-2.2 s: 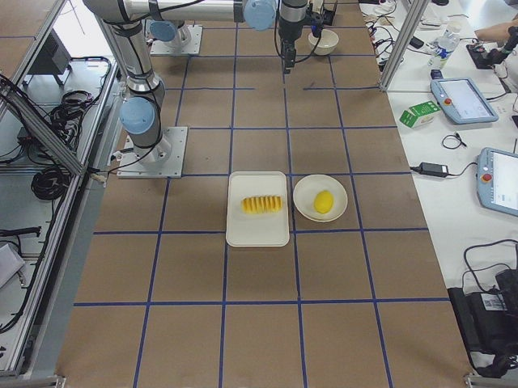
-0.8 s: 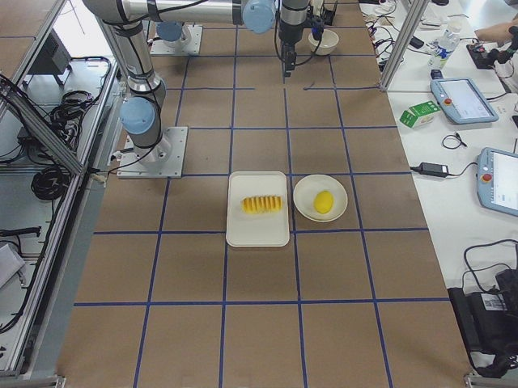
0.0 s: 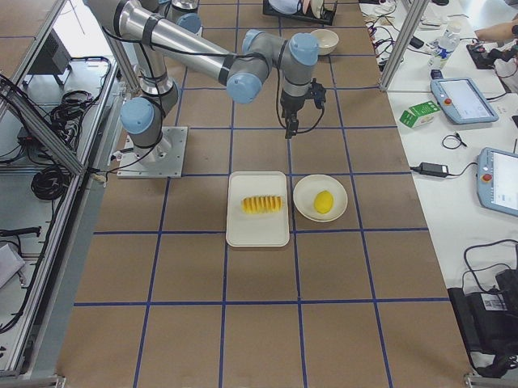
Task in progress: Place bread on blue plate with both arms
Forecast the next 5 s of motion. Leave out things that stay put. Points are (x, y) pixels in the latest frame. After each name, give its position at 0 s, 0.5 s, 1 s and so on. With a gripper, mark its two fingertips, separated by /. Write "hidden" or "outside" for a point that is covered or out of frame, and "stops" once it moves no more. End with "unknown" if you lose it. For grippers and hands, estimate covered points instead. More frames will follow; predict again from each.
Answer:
yellow ridged bread: (261, 205) (261, 205) (261, 205) (261, 205) (261, 205) (264, 203) (267, 201) (271, 199) (277, 188) (284, 177) (288, 165)
blue plate: (285, 3) (285, 3) (285, 3) (285, 3) (285, 3) (283, 4) (279, 6) (276, 8) (278, 33) (281, 59) (282, 77)
right gripper: (289, 138)/(289, 131) (282, 164)/(282, 156) (276, 188)/(276, 180) (271, 206)/(271, 198) (267, 213)/(267, 204) (268, 212)/(268, 203) (272, 207)/(272, 200) (275, 203)/(275, 196) (281, 192)/(281, 185) (286, 180)/(286, 174) (290, 168)/(290, 162)

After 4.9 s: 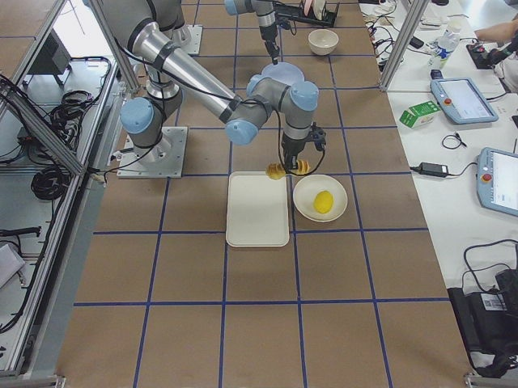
yellow ridged bread: (288, 169) (287, 156) (287, 142) (286, 123) (286, 99) (285, 75) (286, 77) (286, 80) (286, 82) stops
right gripper: (290, 172)/(290, 166) (289, 159)/(289, 152) (288, 146)/(288, 139) (288, 126)/(288, 120) (287, 102)/(287, 97) (286, 78)/(286, 73) (287, 80)/(287, 75) (287, 83)/(287, 78) (292, 87)/(292, 81) (299, 91)/(299, 85) (306, 94)/(306, 88)

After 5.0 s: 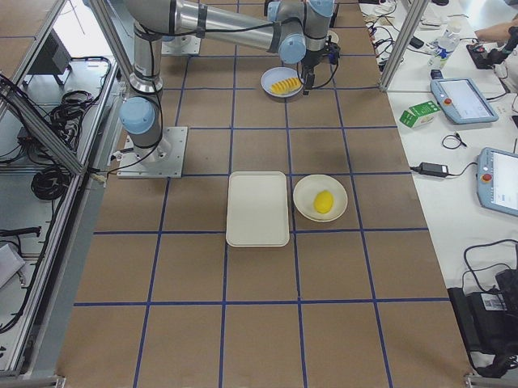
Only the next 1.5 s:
right gripper: (306, 95)/(306, 88) (303, 87)/(303, 81) (299, 80)/(299, 74) (297, 75)/(297, 69)

